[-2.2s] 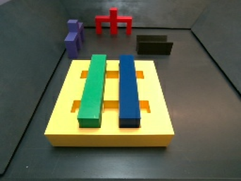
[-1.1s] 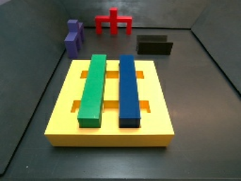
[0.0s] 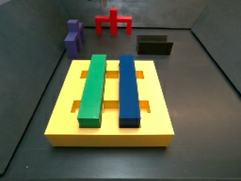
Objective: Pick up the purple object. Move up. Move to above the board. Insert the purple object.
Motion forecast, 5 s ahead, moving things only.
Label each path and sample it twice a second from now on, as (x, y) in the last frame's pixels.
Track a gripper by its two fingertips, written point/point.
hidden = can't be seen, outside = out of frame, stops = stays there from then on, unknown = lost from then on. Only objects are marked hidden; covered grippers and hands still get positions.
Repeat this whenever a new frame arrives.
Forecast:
purple three-legged block: (75, 39) (75, 39) (75, 39) (75, 39) (75, 39) (75, 39) (75, 38) (76, 38) (77, 38) (75, 30) (71, 16)
robot gripper: (104, 7)/(90, 0) (101, 11)/(89, 3) (92, 19)/(89, 9) (80, 27)/(83, 16) (72, 32)/(78, 21) (71, 33)/(76, 22) (71, 33)/(76, 23) (72, 32)/(76, 24) (74, 31)/(76, 25) outside outside

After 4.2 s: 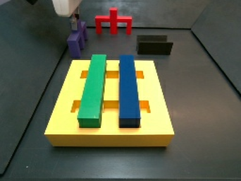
purple three-legged block: (77, 38) (73, 25) (69, 11) (71, 0) (97, 0) (123, 0) (119, 0) (116, 0) (115, 0) (114, 17) (114, 48)
robot gripper: (75, 30)/(76, 26) outside outside outside outside outside outside outside outside outside (128, 41)/(101, 41)

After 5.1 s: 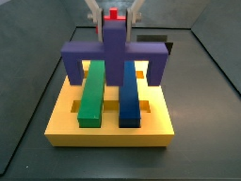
purple three-legged block: (114, 55) (114, 64) (113, 73) (115, 75) (116, 72) (112, 70) (110, 76) (112, 79) (111, 83) (110, 89) (109, 90)
robot gripper: (128, 41)/(101, 41) (128, 52)/(101, 52) (127, 63)/(101, 64) (129, 65)/(103, 66) (130, 62)/(105, 63) (125, 61)/(99, 62) (122, 67)/(97, 68) (124, 71)/(100, 71) (123, 75)/(99, 75) (122, 80)/(98, 81) (121, 82)/(97, 82)

